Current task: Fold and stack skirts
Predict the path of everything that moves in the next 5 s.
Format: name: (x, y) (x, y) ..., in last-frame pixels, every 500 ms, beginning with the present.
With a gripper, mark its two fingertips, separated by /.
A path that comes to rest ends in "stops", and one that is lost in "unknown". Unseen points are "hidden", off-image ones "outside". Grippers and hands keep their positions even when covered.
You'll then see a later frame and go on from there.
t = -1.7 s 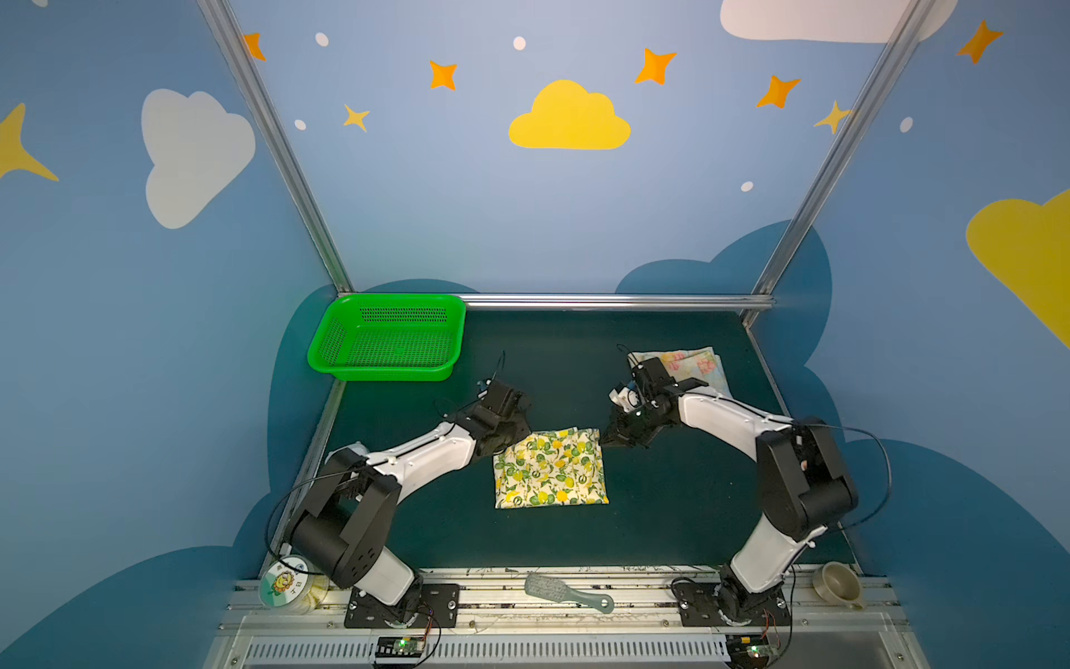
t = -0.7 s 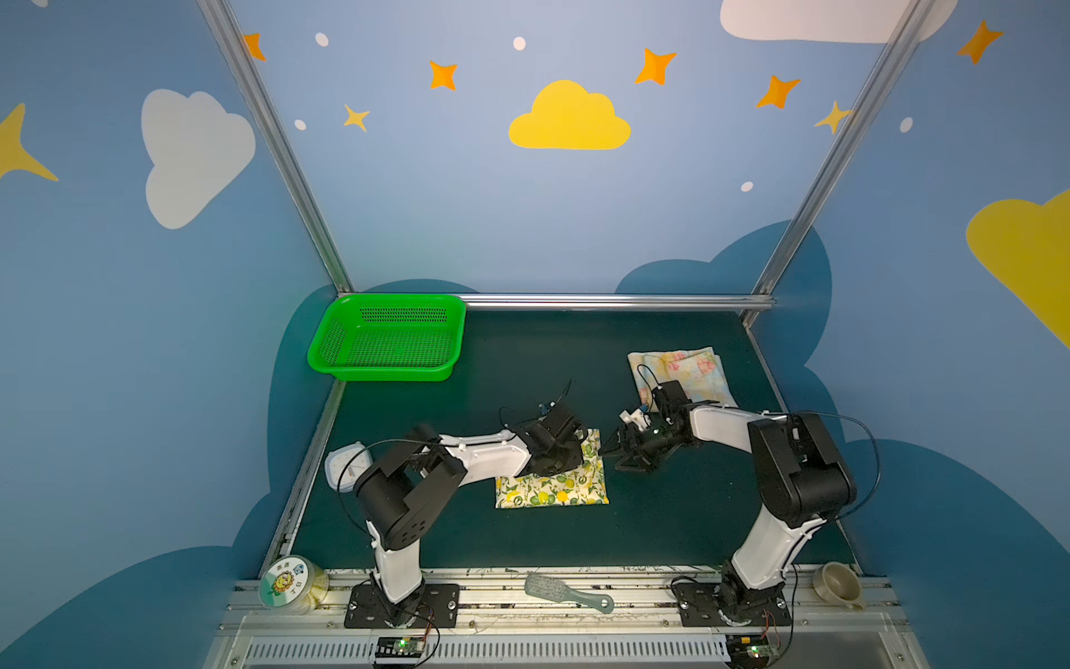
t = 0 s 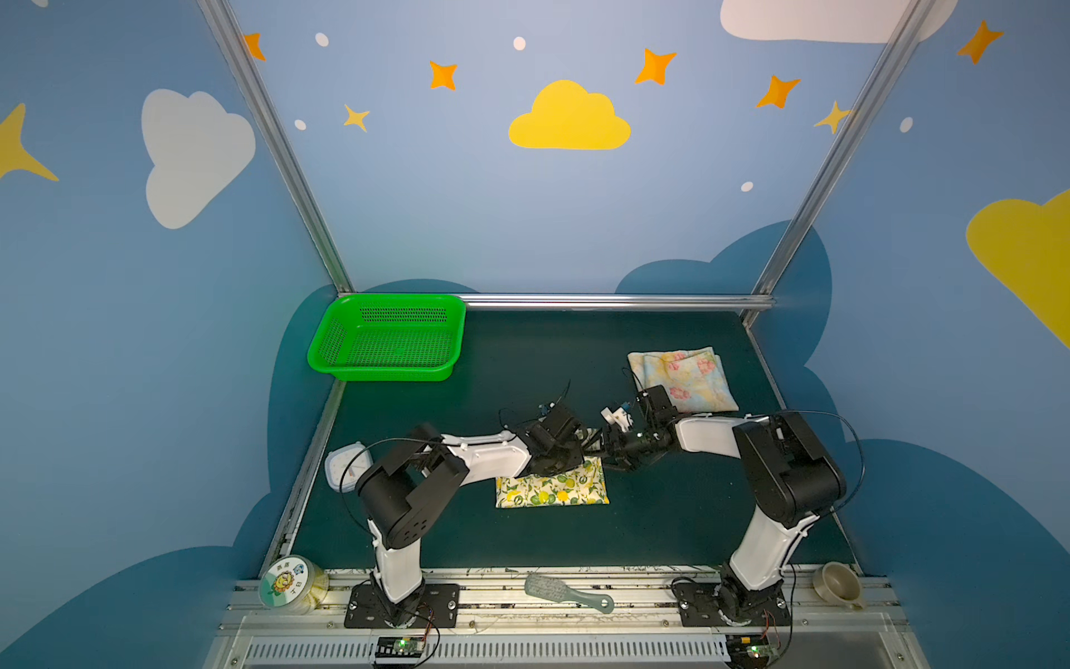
lemon-print skirt: (550, 468) (550, 468) (550, 468) (551, 468) (553, 470) (561, 462) (574, 446) (589, 418) (618, 389) (646, 363) (656, 359)
robot's left gripper: (574, 460)/(577, 459) (573, 459)/(575, 458) (552, 452)/(554, 451) (550, 457)/(551, 457) (548, 456)/(549, 455) (530, 432)/(531, 430) (506, 442)/(508, 441) (503, 443)/(505, 442) (506, 424)/(508, 423) (518, 417)/(519, 417) (525, 411)/(525, 411)
robot's right gripper: (581, 454)/(595, 466) (576, 453)/(587, 464) (576, 454)/(587, 464) (570, 458)/(579, 466) (576, 465)/(576, 466) (583, 448)/(583, 449) (595, 436)/(596, 436) (602, 393)/(603, 393) (627, 360)/(627, 360) (652, 345)/(653, 346) (666, 343)/(666, 343)

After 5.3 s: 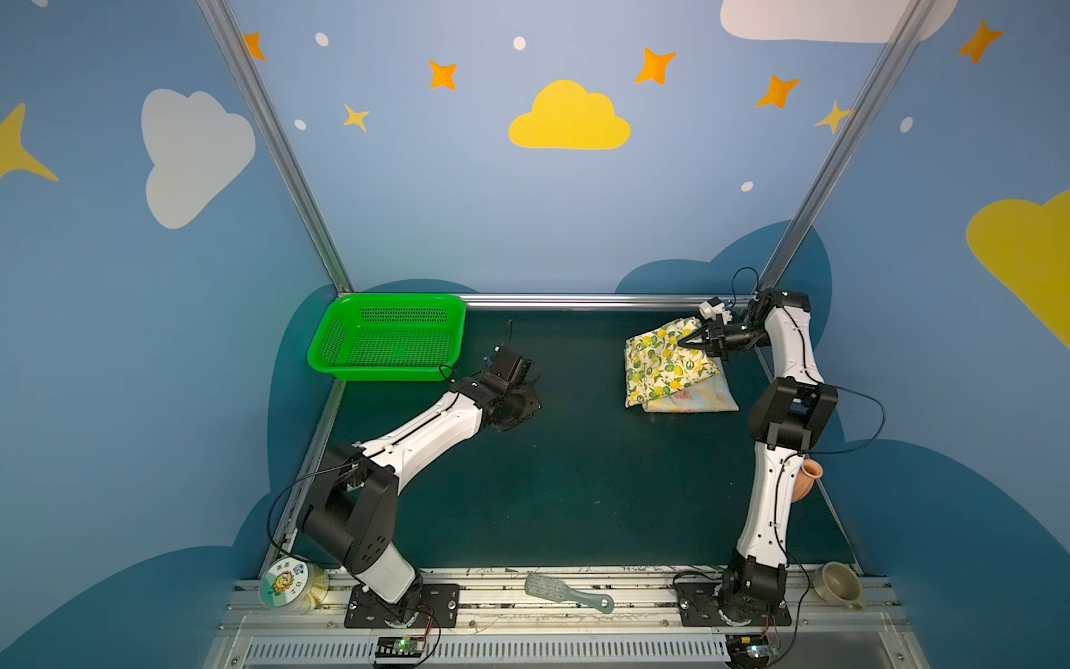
robot's left gripper: (529, 408)/(530, 408) (536, 404)/(536, 403) (549, 403)/(549, 403) (549, 406)/(549, 405) (549, 408)/(549, 408) (550, 409)/(550, 408) (547, 412)/(547, 412) (538, 411)/(538, 411) (529, 416)/(529, 416) (508, 410)/(519, 402) (414, 412)/(450, 384)
robot's right gripper: (679, 343)/(679, 343) (688, 351)/(689, 352) (700, 350)/(700, 351) (701, 356)/(701, 357) (701, 358)/(702, 359) (708, 344)/(716, 354) (720, 332)/(732, 342) (642, 346)/(652, 351) (632, 362)/(641, 366) (635, 367)/(645, 372) (650, 378)/(681, 387)

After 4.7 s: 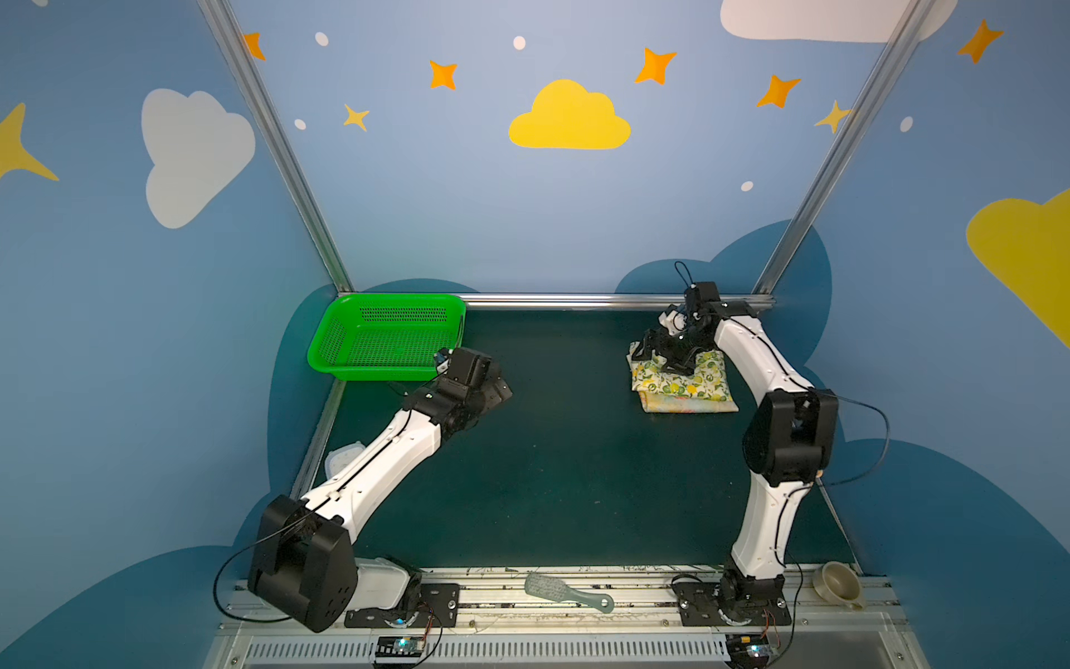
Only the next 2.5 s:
robot's left gripper: (467, 408)/(502, 384) (395, 419)/(433, 394) (381, 428)/(420, 408) (383, 420)/(422, 404) (401, 413)/(439, 403) (402, 410)/(441, 401)
robot's right gripper: (633, 358)/(659, 370) (665, 392)/(698, 401) (681, 411)/(716, 417) stops

